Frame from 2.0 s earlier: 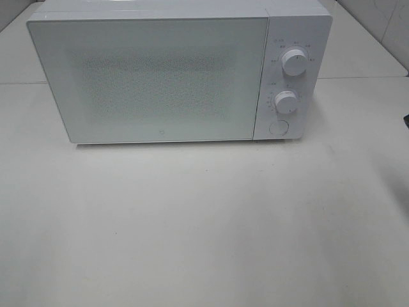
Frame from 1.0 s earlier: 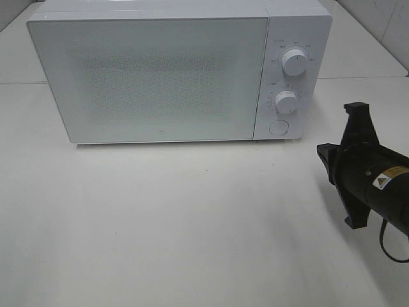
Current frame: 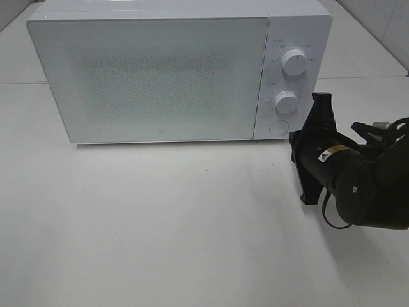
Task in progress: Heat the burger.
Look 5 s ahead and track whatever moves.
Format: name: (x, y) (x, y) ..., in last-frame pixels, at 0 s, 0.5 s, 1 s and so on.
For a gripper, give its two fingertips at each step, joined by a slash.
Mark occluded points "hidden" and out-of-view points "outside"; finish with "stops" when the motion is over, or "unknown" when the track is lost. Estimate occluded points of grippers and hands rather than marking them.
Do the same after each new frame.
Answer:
white microwave door: (157, 81) (157, 81) (157, 81) (157, 81) (157, 81) (157, 81) (150, 101) (122, 127) (111, 135) (105, 139) (104, 139)
right gripper: (290, 134)/(291, 139) (282, 129)/(283, 133) (279, 126)/(280, 130) (279, 124)/(280, 128) (276, 124)/(277, 127) (275, 124)/(277, 128) (275, 123)/(276, 127) (275, 123)/(276, 127) (276, 123)/(278, 127) (278, 122)/(280, 126) (276, 122)/(283, 141)

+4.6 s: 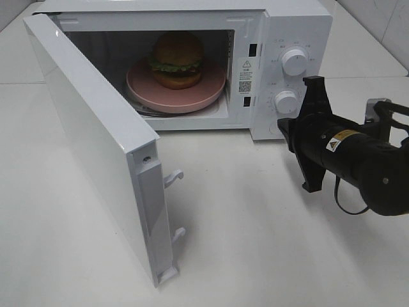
right gripper: (279, 122)/(280, 126) (275, 122)/(283, 145) (271, 127)/(287, 161) (271, 143)/(291, 163) (298, 132)/(297, 151) (304, 117)/(318, 137) (290, 112)/(306, 136) (268, 112)/(269, 150) (231, 102)/(231, 140) (211, 95)/(214, 133) (195, 91)/(196, 127)

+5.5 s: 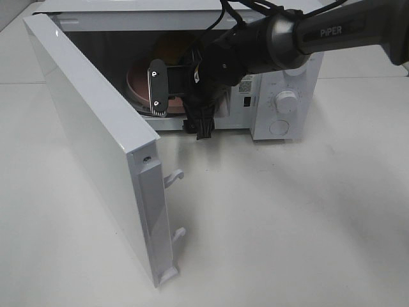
pink plate: (176, 84) (176, 85) (176, 86) (176, 89) (173, 97) (171, 104) (173, 109) (183, 118) (207, 125) (247, 130) (292, 134)
burger with lettuce: (177, 61) (177, 61) (178, 62) (177, 66) (175, 73) (173, 81) (173, 81) (184, 87) (209, 93) (247, 94) hidden
right gripper: (185, 91)/(185, 127) (185, 97)/(185, 121) (184, 102)/(184, 116) (185, 108)/(186, 116) (189, 115)/(191, 123) (194, 122)/(196, 130) (202, 126)/(205, 133) (219, 132)/(221, 139) (250, 136)/(252, 144) (297, 142)/(299, 151) outside

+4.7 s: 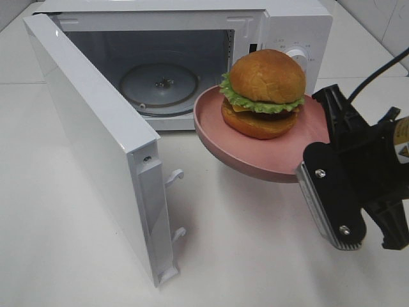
pink plate: (263, 132) (311, 135) (359, 139) (406, 142) hidden hidden hidden hidden hidden hidden hidden

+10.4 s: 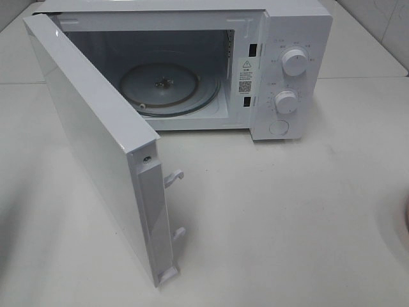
white microwave door: (104, 139) (104, 139) (111, 135) (139, 113) (155, 91) (156, 83) stops
left gripper: outside (2, 102)/(1, 138) (65, 98)/(65, 126) (104, 103)/(109, 131) (140, 87)/(152, 109) (180, 74)/(194, 95) (216, 72)/(232, 93) (229, 83)/(244, 98) (253, 128)/(255, 140) (208, 164)/(197, 204) (150, 153)/(138, 203)

